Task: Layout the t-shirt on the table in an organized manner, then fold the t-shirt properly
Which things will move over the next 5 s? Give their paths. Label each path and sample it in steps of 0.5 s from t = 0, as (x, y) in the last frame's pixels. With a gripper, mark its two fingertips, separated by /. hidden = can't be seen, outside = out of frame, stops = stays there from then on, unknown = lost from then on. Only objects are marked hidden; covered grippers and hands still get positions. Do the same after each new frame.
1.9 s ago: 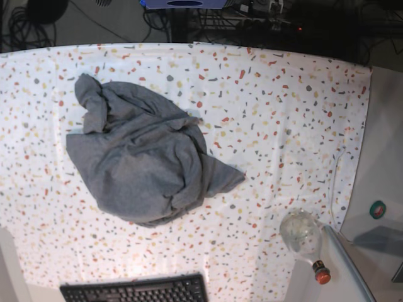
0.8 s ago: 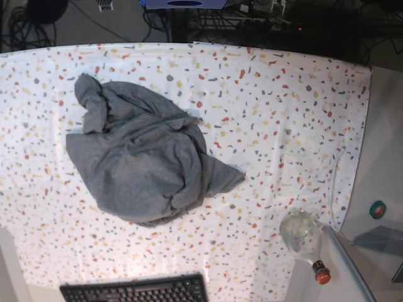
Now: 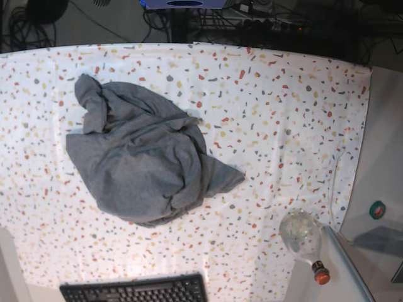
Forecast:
grey t-shirt: (144, 154) (144, 154) (144, 154) (144, 154) (139, 154) (107, 155) (97, 157) (94, 157) stops
robot's left gripper: outside (321, 68)/(321, 68) (329, 97)/(306, 98) (357, 99)/(337, 103) (346, 93)/(327, 98) (340, 98)/(320, 102) (340, 96)/(319, 100) (340, 102)/(320, 106) (317, 111)/(297, 113) (316, 109)/(296, 111) (346, 102)/(327, 107)
robot's right gripper: outside (53, 79)/(52, 78) (65, 173)/(40, 164) (72, 168)/(54, 157) (80, 160)/(71, 155) (22, 195)/(21, 194) (20, 216)/(2, 208) (70, 177)/(43, 171) (69, 171)/(60, 168) (53, 176)/(34, 174) (134, 162)/(103, 171)

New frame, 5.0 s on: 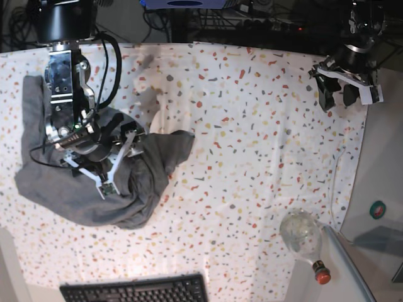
grey t-shirt: (93, 157) (93, 157) (91, 157) (86, 154) (86, 154) (85, 154) (78, 152) (70, 143) (65, 137) (69, 138) (74, 138)
robot's left gripper: (346, 102)/(327, 107) (344, 99)/(325, 103) (346, 93)/(327, 98) (347, 97)/(328, 102) (351, 97)/(332, 102) (350, 95)/(332, 100) (337, 106)/(336, 106) (324, 110)/(324, 110) (303, 110)/(303, 111) (330, 110)/(330, 110) (381, 80)/(381, 80)
robot's right gripper: (134, 162)/(103, 171) (112, 169)/(111, 169) (19, 166)/(18, 166) outside (87, 165)/(61, 162) (103, 154)/(81, 153) (66, 153)/(65, 153) outside outside (112, 163)/(106, 164) (149, 157)/(149, 157)

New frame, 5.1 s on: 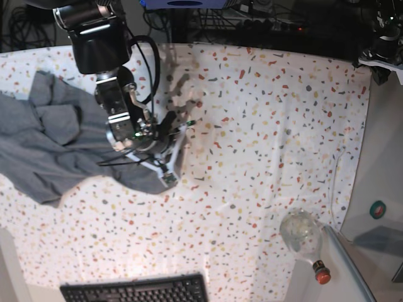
grey t-shirt: (76, 138) (99, 135) (113, 133) (113, 133) (113, 133) (113, 134) (112, 144) (97, 207) (63, 267) (101, 213) (132, 168)
robot's left gripper: (381, 81)/(381, 82) (353, 89)/(353, 89) (340, 113)/(319, 119) (337, 114)/(316, 121) (270, 168)/(249, 175) (232, 159)/(213, 165) (217, 209)/(216, 210) outside outside (261, 173)/(260, 173) (263, 132)/(262, 132)
robot's right gripper: (175, 152)/(174, 152) (125, 176)/(124, 176) (15, 120)/outside (15, 121)/(2, 104) (23, 114)/(22, 113) (22, 112)/(22, 112) (13, 113)/(12, 112) outside outside (11, 123)/(10, 123) (12, 103)/(11, 103)

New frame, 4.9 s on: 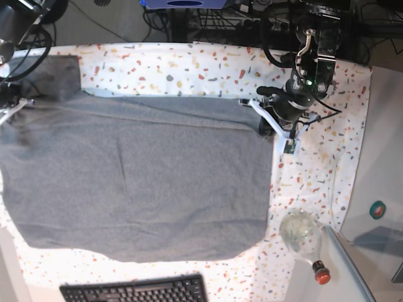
robot's left gripper: (264, 134)/(263, 134) (281, 117)/(257, 112) (277, 142)/(277, 142) (254, 165)/(253, 165) (238, 180)/(238, 180) (272, 165)/(261, 166) (276, 159)/(259, 161) (269, 153)/(251, 154) (269, 148)/(252, 150) (261, 144)/(260, 144) (276, 119)/(275, 118)
robot's right gripper: (16, 108)/(15, 108) (13, 106)/outside (8, 144)/outside (25, 134)/(25, 134) (17, 145)/(17, 145) (19, 143)/(19, 143) stops

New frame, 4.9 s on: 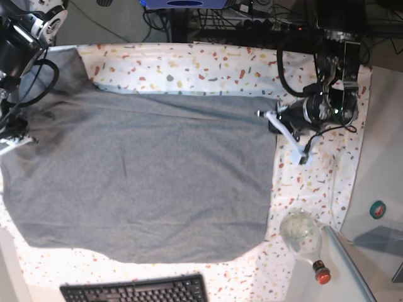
grey t-shirt: (132, 167) (145, 157) (147, 155) (148, 154) (148, 166) (147, 172) (147, 172) (148, 170) (149, 167) (155, 161) (157, 158)
robot's left gripper: (272, 128)/(271, 128) (287, 100)/(286, 100) (306, 98)/(285, 94) (288, 131)/(288, 131) (270, 160)/(270, 160) (271, 190)/(271, 190) (269, 147)/(269, 147) (271, 118)/(271, 118) (269, 74)/(269, 74) (385, 126)/(385, 126) outside
robot's right gripper: (20, 142)/(20, 142) (23, 141)/(23, 141) (22, 141)/(22, 141) (16, 141)/(16, 141) (23, 153)/(23, 153) (13, 186)/(13, 186) (124, 190)/(124, 190) (134, 182)/(134, 182) (134, 182)/(134, 182) (187, 141)/(187, 141) (238, 113)/(237, 114)

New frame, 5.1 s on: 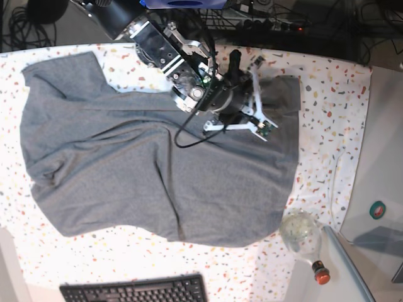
grey t-shirt: (157, 158) (157, 158) (157, 158) (157, 158) (157, 158) (157, 158) (159, 156) (161, 153) (162, 150) stops
robot's right gripper: (257, 107)/(249, 116) (254, 106)/(241, 117) (244, 108)/(243, 109) (261, 106)/(261, 106) (259, 109)/(250, 117) (256, 105)/(245, 116) (260, 100)/(260, 100) (249, 86)/(248, 86) (253, 65)/(253, 66) (258, 94)/(257, 95) (251, 100)/(251, 100)

